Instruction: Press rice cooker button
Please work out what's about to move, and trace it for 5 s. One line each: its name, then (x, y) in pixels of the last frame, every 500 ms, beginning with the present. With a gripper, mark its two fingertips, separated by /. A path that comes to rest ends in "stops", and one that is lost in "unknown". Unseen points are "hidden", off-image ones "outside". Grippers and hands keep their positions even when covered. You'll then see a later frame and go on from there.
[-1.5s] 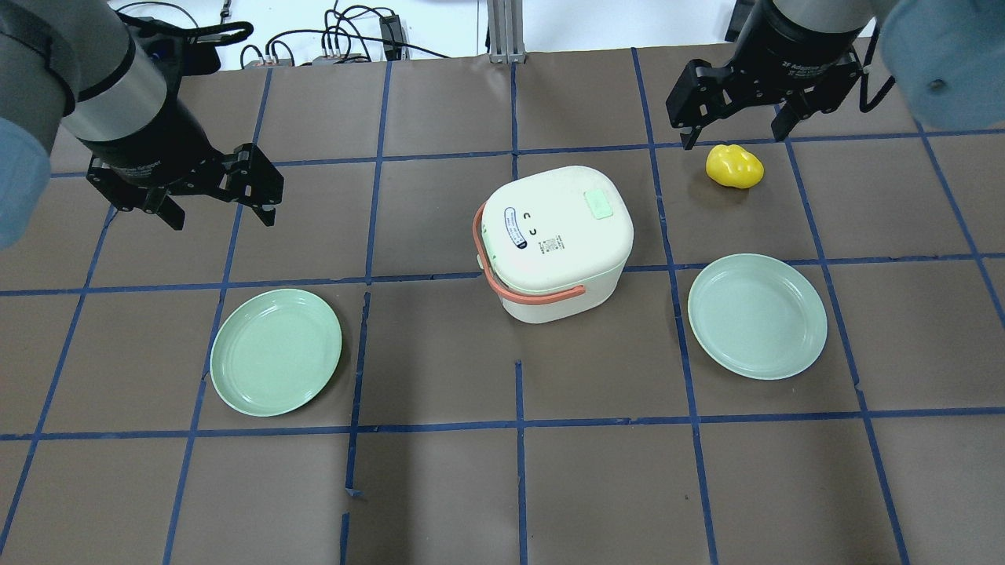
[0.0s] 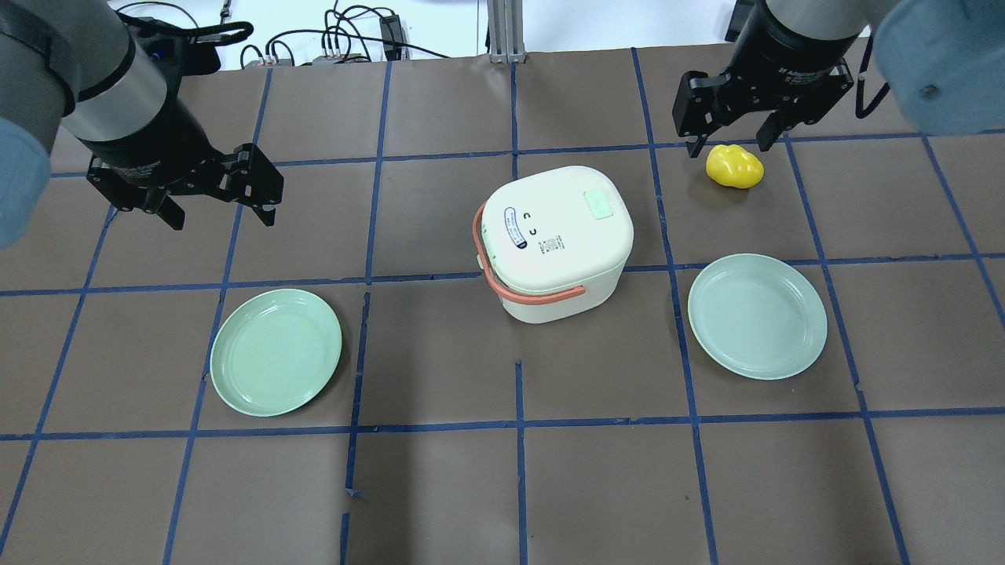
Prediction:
robot's right gripper: (689, 148)/(767, 141) (696, 158)/(703, 157) (660, 172)/(660, 172) (620, 178)/(620, 178) (605, 185)/(605, 185) (601, 195)/(602, 195) (597, 199)/(597, 199) (597, 201)/(597, 201) (596, 207)/(597, 207) (598, 199)/(598, 199) (591, 194)/(617, 191)

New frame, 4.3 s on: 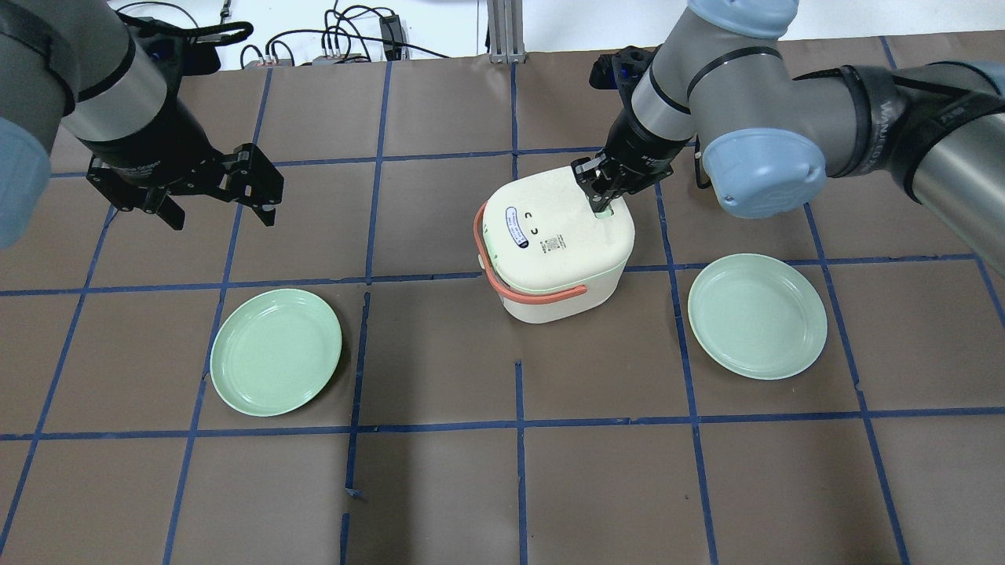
robot's right gripper: (597, 205)/(597, 205) (595, 194)/(608, 192) (586, 180)/(643, 174) (618, 126)/(690, 119) (672, 80)/(749, 76) (727, 83)/(811, 82) (739, 84)/(825, 82) (715, 98)/(801, 98) (709, 116)/(795, 113) (722, 128)/(808, 123) (721, 150)/(806, 144)

